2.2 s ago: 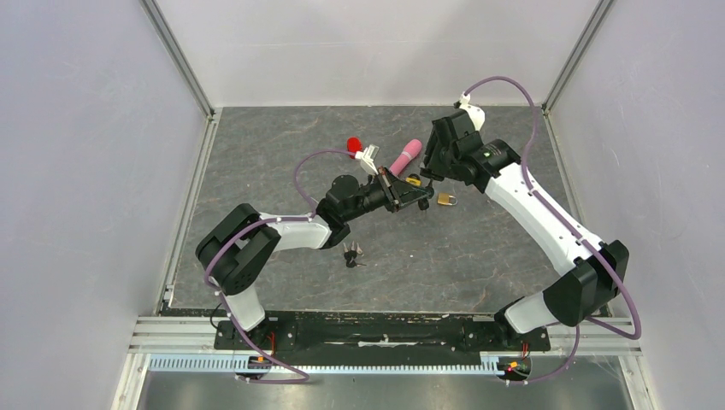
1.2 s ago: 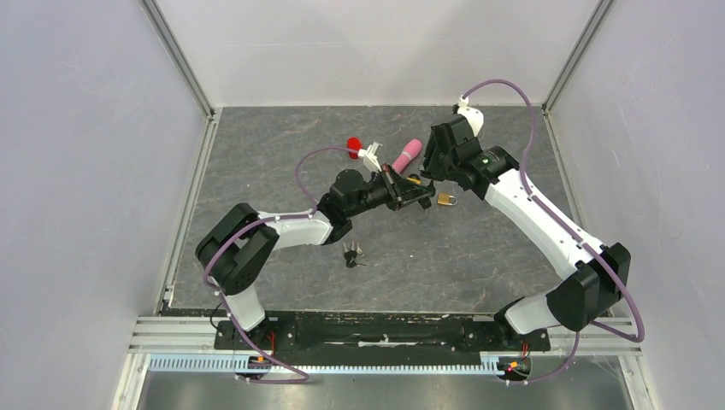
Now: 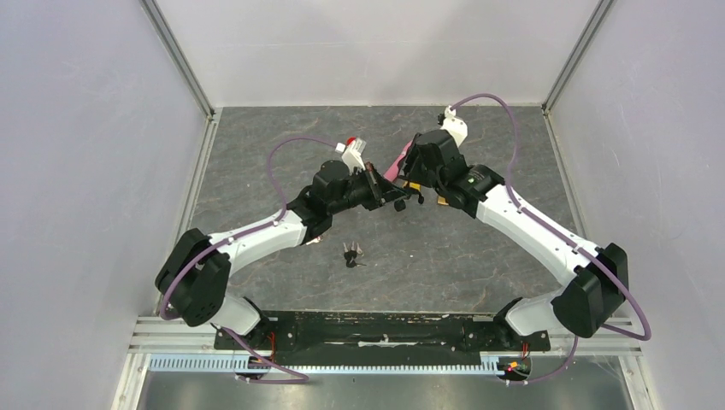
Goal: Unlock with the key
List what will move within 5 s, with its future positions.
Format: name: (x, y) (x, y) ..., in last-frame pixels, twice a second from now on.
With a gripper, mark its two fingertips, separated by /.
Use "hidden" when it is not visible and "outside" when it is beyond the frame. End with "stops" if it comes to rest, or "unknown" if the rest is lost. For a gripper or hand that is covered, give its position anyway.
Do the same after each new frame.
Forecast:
black padlock: (404, 176) (399, 180) (401, 189) (400, 201) (386, 201) (384, 196) (381, 193) (361, 177) (349, 168) stops
black-headed keys on a ring: (401, 198) (397, 202) (405, 215) (415, 222) (407, 220) (408, 214) (406, 211) (382, 196) (369, 191) stops
robot's left gripper: (405, 189)/(405, 189) (398, 190)/(399, 189) (375, 189)/(383, 184) (369, 186)/(376, 176) (378, 189)/(385, 178) (383, 189)/(387, 181) (388, 186)/(389, 182) (354, 170)/(354, 166) (347, 162)/(345, 158) (350, 162)/(348, 159) (352, 164)/(350, 160)
robot's right gripper: (401, 165)/(418, 171) (394, 166)/(411, 172) (396, 187)/(415, 188) (394, 195)/(411, 188) (379, 196)/(393, 186) (378, 196)/(391, 185) (379, 195)/(393, 182) (390, 170)/(419, 157) (387, 184)/(399, 181) (371, 186)/(375, 184) (369, 184)/(371, 183)

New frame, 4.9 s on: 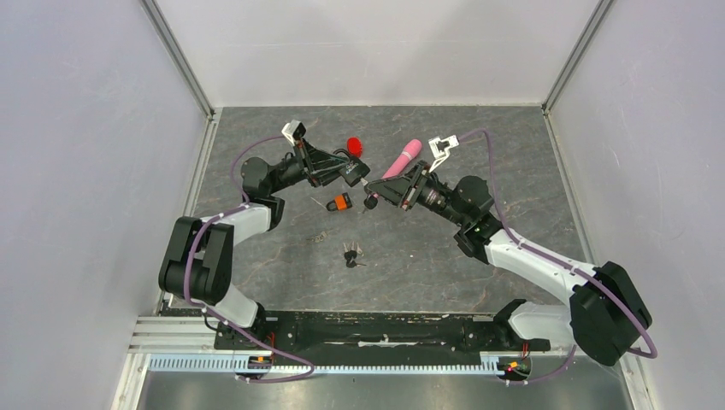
black padlock: (352, 169) (353, 170) (357, 172) (356, 178) (339, 165) (333, 159) (345, 165) (349, 167) stops
black-headed keys on a ring: (369, 195) (372, 197) (375, 198) (375, 204) (379, 209) (379, 213) (374, 202) (373, 199) (374, 198) stops
robot's left gripper: (352, 163)/(350, 160) (352, 162)/(350, 158) (354, 166)/(352, 162) (353, 169)/(352, 166) (340, 161)/(339, 158) (332, 154)/(330, 150) (344, 158)/(342, 155) (347, 160)/(345, 157) stops
robot's right gripper: (369, 184)/(371, 183) (370, 182)/(370, 182) (375, 187)/(375, 187) (374, 194)/(374, 194) (378, 197)/(378, 197) (380, 198)/(380, 198) (373, 189)/(374, 189) (374, 185)/(374, 185) stops

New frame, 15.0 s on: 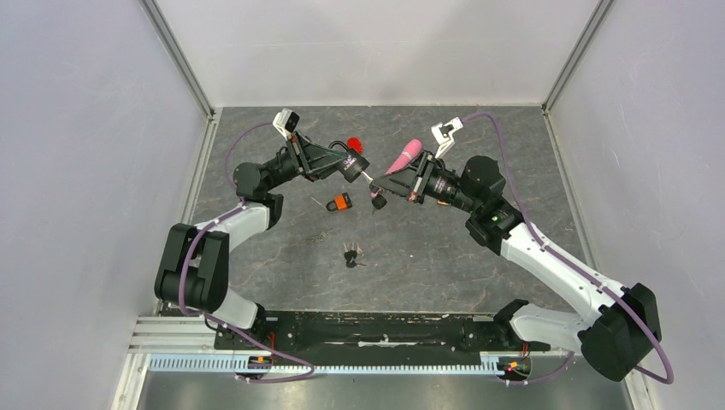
black padlock: (351, 163) (351, 163) (350, 161) (350, 160) (350, 161) (350, 162) (352, 159) (360, 156) (364, 168) (358, 179) (362, 198)
black-headed keys on a ring: (376, 191) (375, 191) (375, 191) (375, 190) (375, 190) (375, 190) (375, 189) (375, 188) (381, 192) (391, 199) (403, 206)
robot's left gripper: (350, 156)/(347, 154) (350, 156)/(347, 154) (349, 153)/(346, 151) (349, 154)/(346, 151) (349, 154)/(347, 152) (350, 156)/(347, 153) (350, 156)/(348, 153) (363, 153)/(361, 150) (360, 162)/(358, 160) (355, 174)/(354, 172) (364, 210)/(368, 210)
robot's right gripper: (375, 179)/(375, 179) (375, 179)/(375, 179) (376, 179)/(376, 179) (375, 178)/(375, 178) (375, 177)/(375, 177) (375, 178)/(375, 178) (374, 179)/(374, 179) (372, 181)/(372, 181) (381, 185)/(381, 185) (391, 191)/(391, 191) (416, 198)/(416, 198)

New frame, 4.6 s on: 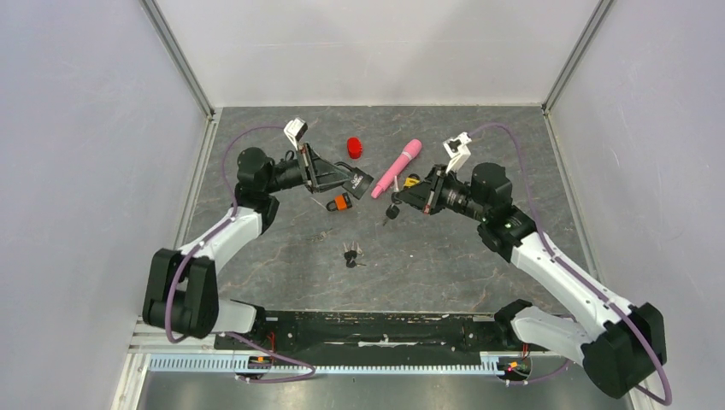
black padlock: (356, 180) (364, 203) (370, 223) stops
black-headed keys on a ring: (394, 203) (405, 207) (414, 211) (412, 212) (400, 213) (394, 214) (391, 217) (390, 214) stops
robot's left gripper: (354, 176)/(354, 175) (365, 220)/(370, 221) (365, 219)/(377, 225) (359, 190)/(384, 204) (372, 180)/(387, 195) (385, 183)/(390, 196) (389, 192)/(390, 193) (383, 186)/(383, 186) (379, 176)/(379, 176) stops
robot's right gripper: (398, 193)/(398, 193) (417, 200)/(417, 200) (417, 204)/(417, 204) (414, 207)/(414, 207) (402, 208)/(402, 208) (395, 205)/(395, 205) (387, 210)/(387, 209) (394, 211)/(401, 194) (394, 205)/(396, 190) (389, 199)/(389, 191) (385, 197)/(386, 194)

